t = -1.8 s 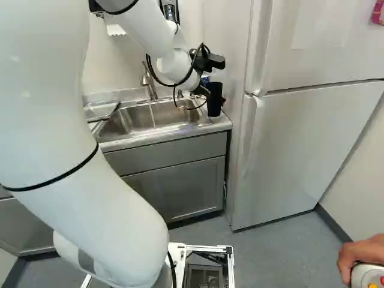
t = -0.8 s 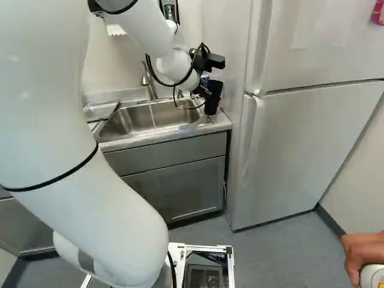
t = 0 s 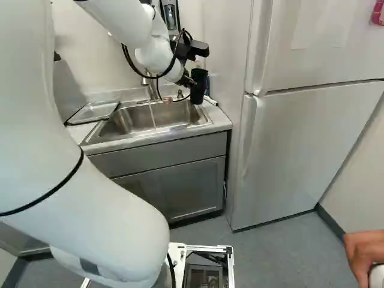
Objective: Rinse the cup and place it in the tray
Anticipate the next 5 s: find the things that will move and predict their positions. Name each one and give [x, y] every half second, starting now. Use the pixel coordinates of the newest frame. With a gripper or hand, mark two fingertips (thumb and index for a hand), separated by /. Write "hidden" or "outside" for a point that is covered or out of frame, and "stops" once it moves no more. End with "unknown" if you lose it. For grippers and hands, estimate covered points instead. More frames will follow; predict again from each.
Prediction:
black cup: [199, 86] [191, 89] [188, 97] [183, 100] [183, 100] [181, 100] [175, 101] [169, 102] [163, 104] [157, 106] [152, 109]
robot gripper: [194, 85]/[205, 84] [187, 89]/[197, 88] [184, 97]/[195, 95] [179, 100]/[190, 98] [179, 100]/[190, 98] [177, 100]/[187, 98] [170, 101]/[181, 100] [163, 102]/[175, 101] [157, 104]/[170, 102] [150, 106]/[164, 104] [145, 108]/[158, 107]
hand on the left: [383, 282]/[364, 287] [383, 287]/[360, 287] [383, 287]/[358, 287] stops

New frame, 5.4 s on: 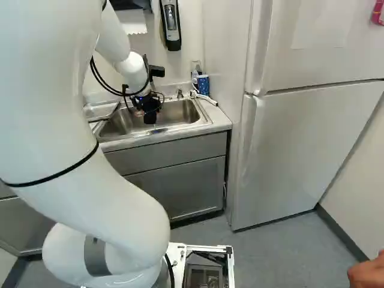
silver game controller: hidden hidden hidden hidden hidden hidden hidden hidden [370, 278] [365, 257] [362, 242]
hand on the left: [381, 287]/[353, 287] [380, 287]/[352, 287] [379, 287]/[350, 287] [378, 287]/[348, 287] [378, 287]/[346, 287] [378, 287]/[346, 287] [378, 287]/[347, 287] [380, 287]/[349, 287] [380, 278]/[348, 280] [371, 246]/[335, 243] [366, 224]/[327, 220]

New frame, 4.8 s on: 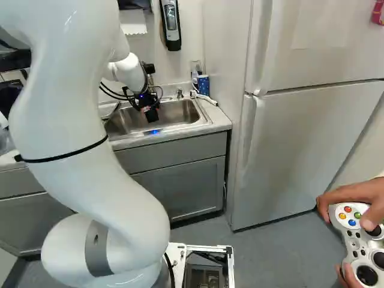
black cup: [150, 108] [150, 108] [150, 108] [150, 108] [150, 108] [150, 108] [150, 108] [145, 110] [135, 109] [128, 103] [125, 96]
silver game controller: [362, 244] [362, 239] [361, 234] [362, 230] [365, 225] [367, 221] [368, 219] [367, 220] [366, 226] [366, 229] [364, 231]
robot gripper: [143, 108]/[156, 105] [143, 108]/[156, 105] [143, 108]/[156, 105] [143, 108]/[156, 105] [143, 108]/[156, 105] [143, 108]/[156, 105] [143, 108]/[156, 105] [138, 110]/[151, 107] [128, 109]/[141, 106] [121, 103]/[135, 100] [118, 96]/[131, 93]
hand on the left: [366, 226]/[327, 221] [366, 221]/[327, 217] [366, 216]/[326, 212] [368, 210]/[327, 208] [371, 204]/[329, 205] [375, 197]/[330, 202] [374, 196]/[331, 199] [373, 199]/[329, 201] [374, 208]/[330, 205] [369, 209]/[330, 208] [368, 210]/[328, 209]
hand on the right: [347, 265]/[338, 267] [346, 261]/[337, 261] [344, 257]/[335, 256] [346, 253]/[336, 251] [350, 250]/[338, 248] [354, 246]/[339, 244] [357, 242]/[341, 242] [357, 244]/[343, 244] [357, 251]/[343, 251] [355, 254]/[340, 252] [352, 255]/[338, 254]

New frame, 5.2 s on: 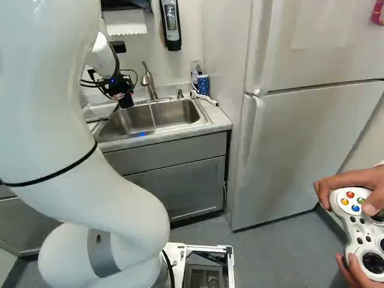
black cup: [124, 94] [118, 88] [115, 84] [115, 84] [114, 84] [115, 83] stops
silver game controller: [364, 232] [360, 231] [358, 230] [359, 230] [359, 229] [359, 232] [366, 247] [369, 256] stops
robot gripper: [116, 94]/[130, 91] [111, 88]/[125, 85] [108, 84]/[122, 81] [107, 83]/[122, 82] [107, 82]/[122, 82] [107, 80]/[122, 83] [109, 78]/[121, 84] [110, 76]/[121, 86] [113, 75]/[120, 87] [116, 74]/[118, 88] [118, 75]/[116, 89]
hand on the left: [368, 211]/[327, 209] [364, 207]/[323, 208] [362, 203]/[321, 207] [359, 201]/[323, 208] [357, 199]/[325, 208] [352, 202]/[327, 213] [354, 228]/[339, 233] [353, 239]/[343, 243] [351, 238]/[343, 242] stops
hand on the right: [351, 255]/[337, 255] [351, 252]/[333, 254] [353, 249]/[331, 253] [357, 247]/[331, 253] [361, 244]/[332, 252] [362, 243]/[337, 253] [368, 258]/[358, 265] [369, 266]/[365, 273] [367, 266]/[364, 273] stops

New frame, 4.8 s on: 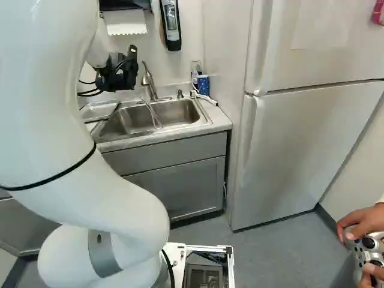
silver game controller: [368, 256] [368, 254] [365, 251] [369, 256] [371, 261] [369, 258] [368, 258] [369, 261] stops
robot gripper: [117, 74]/[117, 89] [119, 75]/[115, 89] [121, 76]/[113, 88] [120, 76]/[115, 89] [118, 74]/[116, 89] [115, 74]/[119, 88] [112, 75]/[120, 87] [110, 76]/[121, 85] [108, 78]/[121, 84] [107, 80]/[121, 83] [106, 82]/[121, 82]
hand on the left: [350, 237]/[342, 241] [348, 234]/[341, 240] [348, 230]/[337, 236] [353, 235]/[340, 238] [360, 249]/[347, 247] [355, 244]/[344, 244] [353, 242]/[342, 242] [355, 246]/[344, 246] [356, 249]/[345, 248] stops
hand on the right: [365, 266]/[362, 273] [365, 269]/[357, 275] [365, 280]/[340, 283] [372, 286]/[346, 278] [378, 287]/[355, 284] [374, 287]/[351, 281] [372, 286]/[349, 280] [375, 287]/[350, 284] outside outside outside

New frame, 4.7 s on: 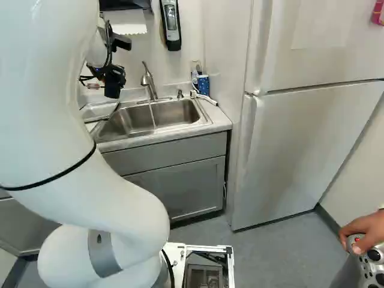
black cup: [113, 83] [114, 84] [114, 84] [110, 83] [102, 81] [96, 82] [92, 86] [89, 91] [92, 97] [93, 100] [94, 103]
silver game controller: [371, 265] [370, 262] [368, 259] [368, 258] [370, 262] [371, 264] [371, 265] [371, 265] [371, 265] [369, 258] [366, 252]
robot gripper: [106, 81]/[121, 82] [107, 83]/[121, 81] [107, 84]/[121, 81] [102, 83]/[117, 80] [95, 81]/[109, 78] [89, 82]/[104, 79] [85, 86]/[99, 83] [82, 91]/[96, 88] [85, 97]/[98, 94] [84, 100]/[101, 96] [84, 103]/[104, 98]
hand on the left: [356, 250]/[346, 250] [358, 248]/[345, 247] [359, 244]/[343, 244] [358, 243]/[343, 244] [360, 248]/[346, 248] [362, 252]/[347, 250] [362, 253]/[347, 251] [360, 248]/[347, 250] [357, 239]/[347, 250] [356, 236]/[342, 244] [355, 233]/[338, 237]
hand on the right: outside outside [374, 277]/[347, 284] [374, 270]/[344, 281] [378, 275]/[347, 285] [380, 279]/[350, 287] [379, 281]/[352, 287] [373, 278]/[352, 287] [374, 278]/[352, 287] [377, 267]/[349, 281] [380, 255]/[347, 274]

